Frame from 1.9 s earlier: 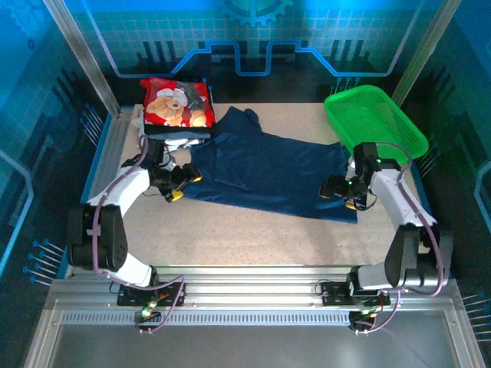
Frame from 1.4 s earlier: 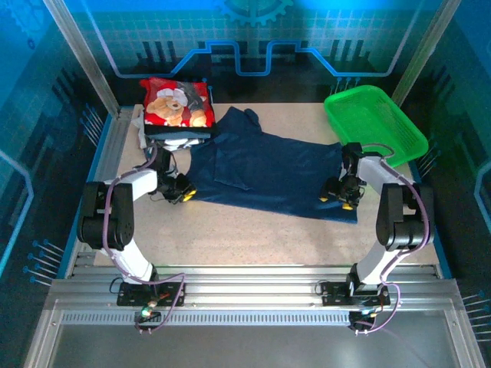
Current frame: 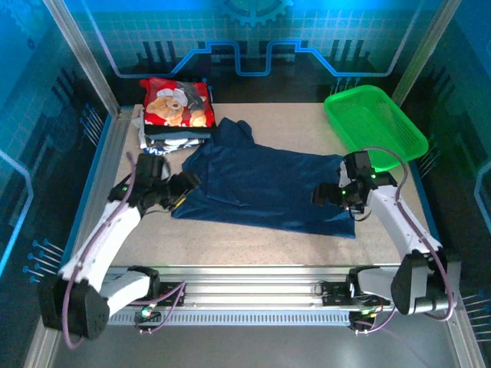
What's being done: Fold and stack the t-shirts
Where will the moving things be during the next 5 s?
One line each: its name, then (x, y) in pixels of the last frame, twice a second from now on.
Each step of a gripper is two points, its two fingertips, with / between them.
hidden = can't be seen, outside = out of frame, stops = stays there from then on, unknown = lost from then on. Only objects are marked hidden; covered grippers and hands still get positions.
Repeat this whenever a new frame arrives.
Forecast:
navy blue t-shirt: (259, 186) (259, 186) (259, 186) (259, 186) (259, 186) (259, 186) (259, 186) (259, 186) (259, 186) (257, 194) (254, 207)
left gripper: (184, 199)/(198, 185) (194, 195)/(204, 185) (205, 192)/(211, 185) (215, 189)/(217, 186) (222, 174)/(225, 171) (234, 169)/(236, 167) (242, 173)/(245, 170) (218, 166)/(231, 159) (202, 193)/(213, 186) (200, 220)/(209, 213) (194, 244)/(205, 232)
right gripper: (314, 203)/(339, 207) (312, 202)/(337, 205) (310, 200)/(335, 203) (308, 199)/(332, 201) (308, 199)/(332, 201) (308, 199)/(332, 202) (307, 201)/(332, 204) (298, 200)/(326, 205) (290, 200)/(314, 204) (295, 211)/(319, 209) (296, 220)/(321, 216)

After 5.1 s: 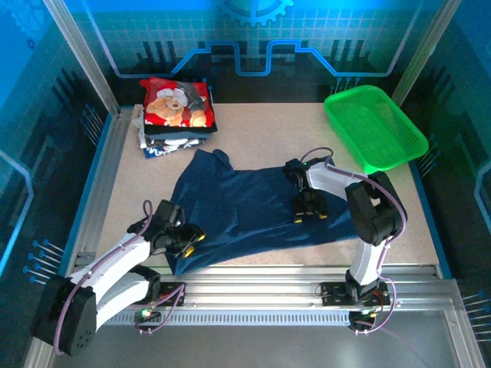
navy blue t-shirt: (253, 210) (253, 211) (253, 211) (253, 211) (253, 211) (253, 210) (249, 205) (247, 201) stops
left gripper: (193, 248)/(204, 235) (181, 185)/(196, 169) (192, 157)/(206, 149) (195, 157)/(207, 151) (198, 154)/(207, 150) (198, 154)/(202, 151) (189, 148)/(193, 146) (182, 144)/(186, 142) (185, 148)/(188, 145) (184, 148)/(187, 146) (182, 154)/(185, 152)
right gripper: (296, 222)/(321, 217) (293, 211)/(319, 208) (280, 203)/(306, 200) (283, 201)/(308, 200) (299, 187)/(324, 189) (311, 171)/(335, 176) (311, 157)/(332, 162) (309, 147)/(329, 151) (308, 147)/(322, 151) (314, 147)/(320, 150) (318, 144)/(323, 146)

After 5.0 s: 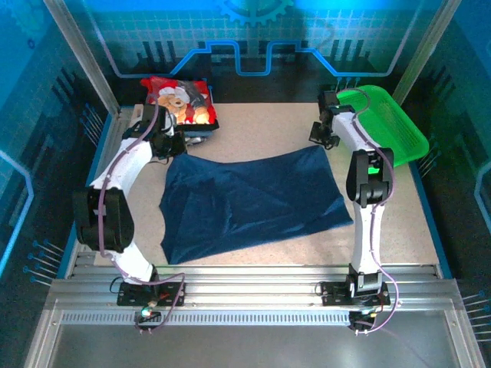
navy blue t-shirt: (249, 201) (251, 207) (252, 215) stops
left gripper: (182, 154)/(185, 152) (178, 174)/(181, 171) (174, 196)/(177, 193) (173, 221)/(177, 217) (177, 235)/(181, 232) (182, 226)/(189, 223) (187, 218)/(196, 214) (191, 212)/(201, 208) (196, 209)/(202, 207) (211, 217)/(215, 215) (222, 243)/(227, 241)
right gripper: (318, 144)/(323, 146) (321, 151)/(325, 153) (325, 163)/(329, 166) (328, 175)/(333, 177) (329, 181)/(334, 183) (319, 178)/(331, 181) (309, 175)/(328, 178) (303, 175)/(326, 178) (302, 179)/(325, 182) (301, 180)/(325, 183) (298, 182)/(322, 184)

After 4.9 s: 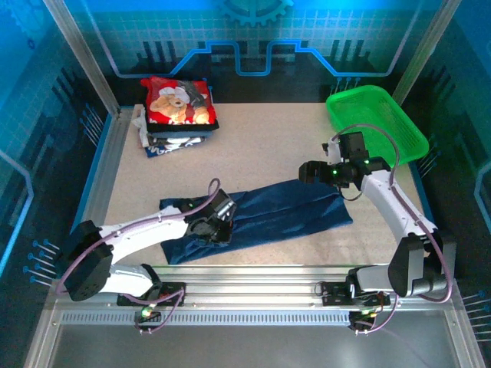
navy blue t-shirt: (252, 219) (252, 219) (252, 219) (252, 219) (252, 219) (252, 219) (255, 218) (265, 207) (274, 193) (260, 193) (251, 188)
left gripper: (225, 243)/(229, 241) (212, 244)/(220, 239) (198, 244)/(211, 237) (200, 248)/(207, 243) (202, 229)/(211, 223) (205, 243)/(212, 240) (201, 228)/(208, 223) (212, 193)/(219, 189) (234, 148)/(240, 146) (244, 136)/(250, 131) (245, 120)/(252, 103)
right gripper: (301, 181)/(325, 183) (288, 188)/(313, 188) (276, 194)/(302, 193) (273, 195)/(301, 194) (272, 193)/(299, 193) (275, 192)/(301, 193) (282, 190)/(308, 191) (294, 200)/(321, 202) (294, 219)/(322, 223) (258, 225)/(286, 237) (239, 219)/(271, 232)

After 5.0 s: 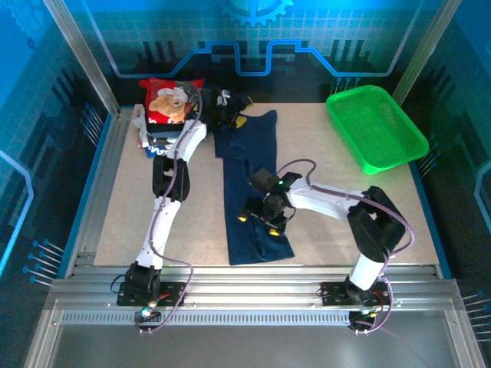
navy blue t-shirt: (251, 188) (251, 188) (251, 188) (251, 188) (251, 188) (251, 183) (250, 165) (251, 160) stops
left gripper: (245, 120)/(252, 103) (223, 169)/(236, 158) (221, 246)/(235, 238) (228, 260)/(240, 253) (234, 257)/(238, 253) (231, 246)/(234, 243) (229, 200)/(232, 197) (223, 166)/(226, 163) (221, 151)/(226, 145) (212, 139)/(221, 129) (205, 156)/(217, 142)
right gripper: (239, 219)/(271, 232) (269, 239)/(297, 242) (273, 249)/(296, 251) (275, 251)/(295, 253) (284, 251)/(290, 253) (286, 242)/(289, 245) (283, 198)/(286, 200) (280, 164)/(283, 166) (275, 144)/(281, 149) (279, 128)/(292, 138) (287, 143)/(301, 153)

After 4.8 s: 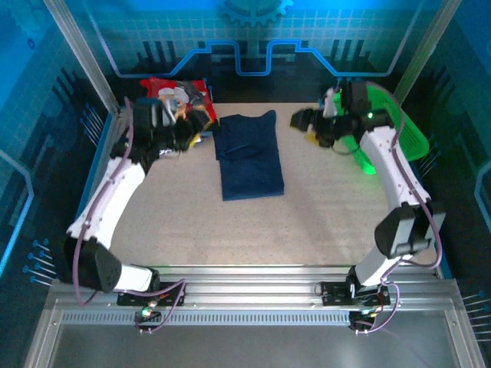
navy blue t-shirt: (249, 157) (249, 157) (249, 157) (248, 154) (245, 174) (242, 196) (240, 199) (237, 195) (235, 191) stops
left gripper: (199, 136)/(210, 123) (214, 186)/(226, 172) (225, 201)/(233, 190) (227, 182)/(231, 177) (222, 200)/(226, 197) (216, 229)/(219, 226) (209, 225)/(213, 222) (206, 206)/(212, 199) (202, 186)/(210, 176) (181, 185)/(197, 167) (171, 192)/(192, 171)
right gripper: (292, 127)/(306, 137) (280, 167)/(294, 177) (274, 184)/(284, 192) (274, 178)/(280, 183) (277, 198)/(281, 200) (277, 219)/(281, 221) (273, 208)/(278, 211) (268, 182)/(277, 188) (263, 157)/(276, 165) (262, 168)/(283, 173) (257, 180)/(283, 180)

